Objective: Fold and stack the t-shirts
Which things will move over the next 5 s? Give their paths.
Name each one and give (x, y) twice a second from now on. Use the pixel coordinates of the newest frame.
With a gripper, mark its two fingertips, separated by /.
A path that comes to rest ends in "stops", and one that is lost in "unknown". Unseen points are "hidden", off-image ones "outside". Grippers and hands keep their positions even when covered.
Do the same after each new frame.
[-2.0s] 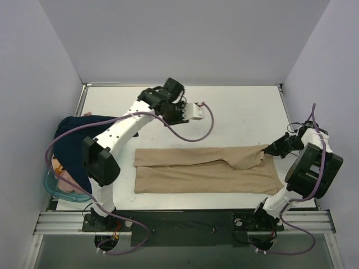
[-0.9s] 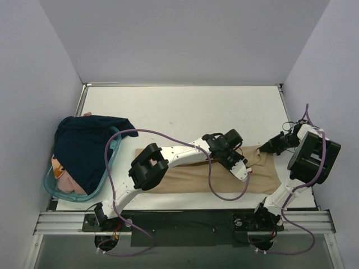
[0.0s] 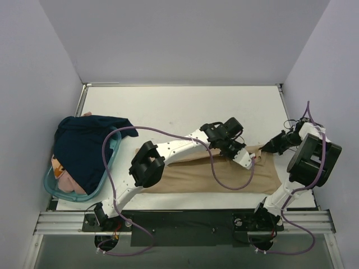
tan t-shirt: (207, 170) (207, 170) (207, 170) (207, 170) (207, 170) (207, 168) (208, 166) (209, 165) (208, 163) (202, 154) (201, 151)
robot's left gripper: (238, 156)/(238, 156) (232, 167)/(232, 167) (228, 170)/(228, 170) (226, 172)/(221, 178) (205, 151)/(203, 159) (144, 152)/(147, 157) (137, 157)/(141, 161) (143, 143)/(146, 146) (141, 156)/(141, 157) (139, 177)/(140, 180) (143, 162)/(146, 167)
robot's right gripper: (260, 149)/(261, 151) (262, 164)/(263, 165) (260, 176)/(261, 178) (271, 163)/(275, 171) (267, 150)/(273, 156) (261, 150)/(263, 151) (263, 137)/(265, 139) (269, 142)/(271, 143) (256, 165)/(257, 166) (243, 122)/(245, 123) (259, 128)/(264, 134)

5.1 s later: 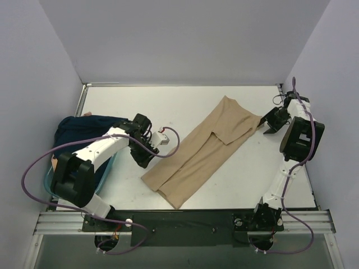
tan t-shirt: (201, 151) (205, 146) (208, 144) (209, 143) (210, 145) (213, 148) (215, 143) (218, 136) (217, 132) (218, 129) (218, 128)
robot's left gripper: (143, 162)/(146, 167) (139, 165)/(142, 172) (159, 172)/(154, 184) (167, 181)/(160, 191) (168, 182)/(161, 191) (174, 187)/(166, 197) (178, 192)/(178, 192) (190, 165)/(190, 165) (197, 140)/(197, 140) (199, 132)/(199, 132) (197, 121)/(200, 130)
robot's right gripper: (258, 127)/(263, 133) (246, 108)/(247, 109) (248, 99)/(256, 115) (214, 182)/(230, 189) (204, 197)/(208, 198) (219, 204)/(221, 205) (216, 205)/(218, 206) (221, 176)/(223, 177) (232, 154)/(233, 155) (234, 145)/(235, 146) (238, 135)/(242, 140)

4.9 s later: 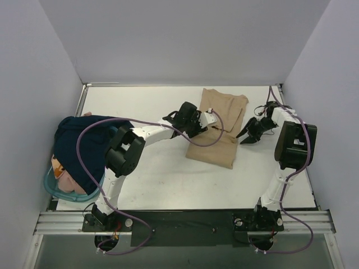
tan t-shirt: (218, 128) (218, 128) (218, 128) (219, 128) (219, 127) (220, 128) (221, 130) (220, 142) (214, 155) (214, 150) (215, 144)
robot's left gripper: (196, 124)/(199, 132) (199, 129)/(200, 133) (197, 149)/(197, 153) (192, 154)/(192, 159) (195, 153)/(193, 161) (195, 156)/(193, 163) (194, 160)/(194, 160) (187, 166)/(187, 166) (182, 165)/(182, 165) (194, 137)/(194, 137) (201, 120)/(201, 120)
robot's right gripper: (236, 138)/(240, 143) (226, 140)/(228, 140) (229, 148)/(231, 149) (224, 168)/(226, 169) (231, 159)/(239, 167) (230, 166)/(232, 168) (232, 168)/(233, 169) (231, 178)/(232, 179) (229, 186)/(231, 187) (237, 157)/(238, 159) (241, 137)/(243, 138)

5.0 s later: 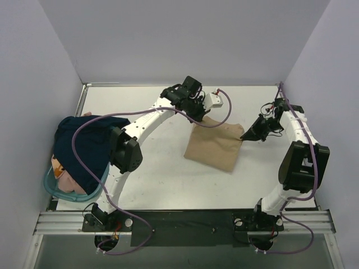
tan t-shirt: (215, 145) (216, 141) (208, 148) (200, 155) (199, 160) (201, 154) (200, 151) (198, 149) stops
robot's left gripper: (201, 120)/(201, 120) (201, 119)/(201, 119) (189, 126)/(189, 126) (178, 154)/(178, 154) (175, 148)/(175, 148) (185, 126)/(185, 126) (183, 125)/(183, 125) (175, 117)/(177, 120) (179, 133)/(180, 134) (178, 127)/(179, 128) (177, 170)/(178, 171)
robot's right gripper: (241, 138)/(242, 139) (242, 132)/(244, 133) (234, 144)/(235, 145) (225, 171)/(227, 172) (227, 159)/(228, 161) (231, 141)/(232, 142) (227, 132)/(228, 134) (227, 120)/(233, 126) (210, 128)/(211, 129) (216, 131)/(217, 132) (210, 171)/(211, 172)

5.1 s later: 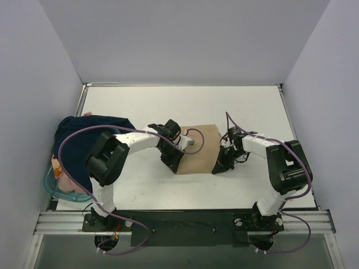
tan t-shirt: (196, 150) (200, 148) (204, 146) (211, 143) (233, 130) (254, 118) (260, 112) (262, 112) stops
robot's left gripper: (175, 171)/(176, 172) (172, 159)/(174, 162) (163, 149)/(167, 152) (160, 140)/(164, 143) (153, 135)/(157, 138) (146, 134)/(151, 137) (144, 133)/(149, 136) (143, 134)/(148, 137) (143, 133)/(147, 136) (125, 119)/(134, 122) (115, 146)/(122, 147)
robot's right gripper: (212, 172)/(213, 173) (220, 141)/(229, 145) (216, 145)/(218, 147) (231, 135)/(232, 136) (257, 121)/(259, 122) (277, 113)/(279, 113) (278, 108)/(279, 108) (280, 106)/(281, 107) (276, 107)/(294, 113) (258, 105)/(280, 110) (236, 150)/(256, 151)

